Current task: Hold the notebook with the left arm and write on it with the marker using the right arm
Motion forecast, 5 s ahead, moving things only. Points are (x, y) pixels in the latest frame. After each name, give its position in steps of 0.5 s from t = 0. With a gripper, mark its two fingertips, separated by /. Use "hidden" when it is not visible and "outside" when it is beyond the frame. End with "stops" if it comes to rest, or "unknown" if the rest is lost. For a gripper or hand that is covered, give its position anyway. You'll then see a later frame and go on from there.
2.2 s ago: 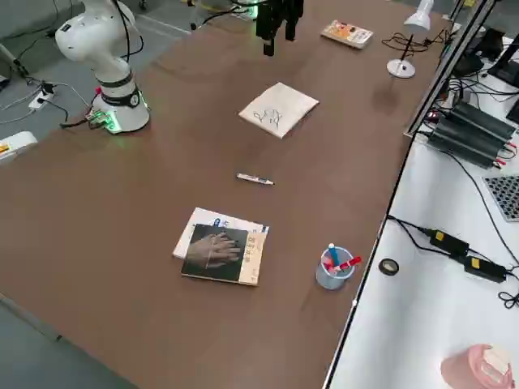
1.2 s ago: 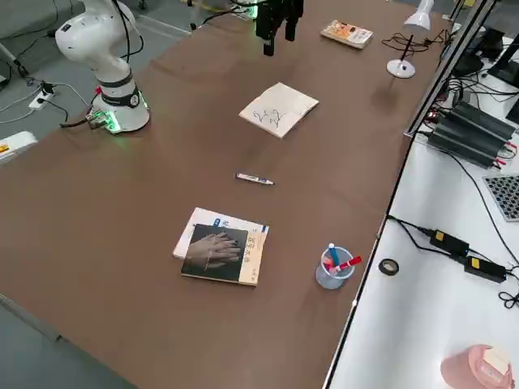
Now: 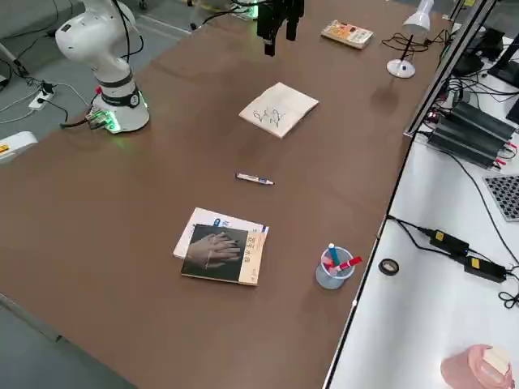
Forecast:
robot's left gripper: outside outside outside (305, 8)/outside (303, 26)/(312, 17) (305, 41)/(314, 31) (304, 49)/(313, 39) (300, 58)/(309, 47) (297, 64)/(305, 53) (294, 71)/(302, 60) (290, 79)/(298, 69)

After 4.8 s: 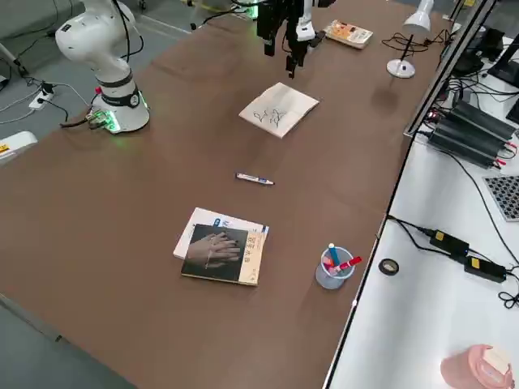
robot's left gripper: (291, 76)/(300, 66) (290, 83)/(299, 73) (292, 86)/(301, 76) (296, 89)/(305, 79) (295, 91)/(305, 82) stops
robot's right gripper: (270, 54)/(290, 39) (270, 55)/(289, 40) (270, 55)/(289, 40) (270, 57)/(290, 42) (271, 58)/(290, 44) (270, 59)/(290, 44) (270, 59)/(289, 45) (269, 62)/(288, 48) (267, 69)/(283, 54) (263, 84)/(277, 67) (273, 126)/(282, 107)

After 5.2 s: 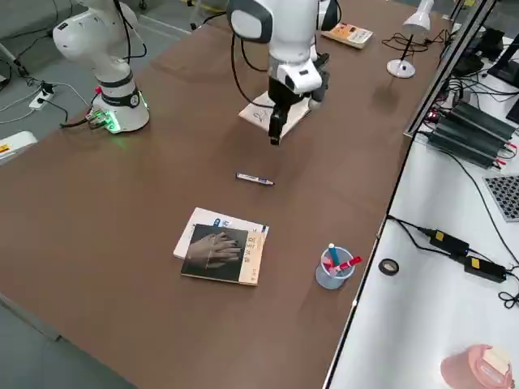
robot's right gripper: (275, 141)/(283, 121) (276, 167)/(281, 146) (272, 176)/(275, 155) (262, 181)/(265, 161) (255, 184)/(257, 165) (251, 187)/(254, 167) (249, 187)/(253, 167) (246, 187)/(250, 167) (246, 187)/(250, 168) (245, 187)/(249, 168) (246, 186)/(249, 175)

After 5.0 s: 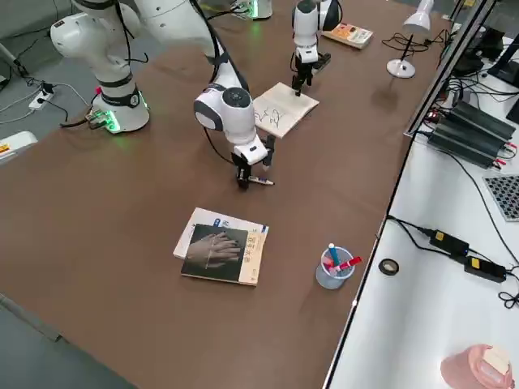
white marker pen: (255, 179) (255, 179) (259, 173) (269, 158) (278, 143) hidden hidden hidden hidden hidden hidden
robot's right gripper: (246, 186)/(249, 175) (248, 182)/(249, 178) (248, 181)/(249, 178) (254, 164)/(257, 161) (268, 138)/(271, 135) (277, 107)/(281, 105) (280, 90)/(284, 88) (276, 92)/(280, 90) (268, 97)/(272, 96) (265, 97)/(269, 96) (265, 92)/(269, 91)

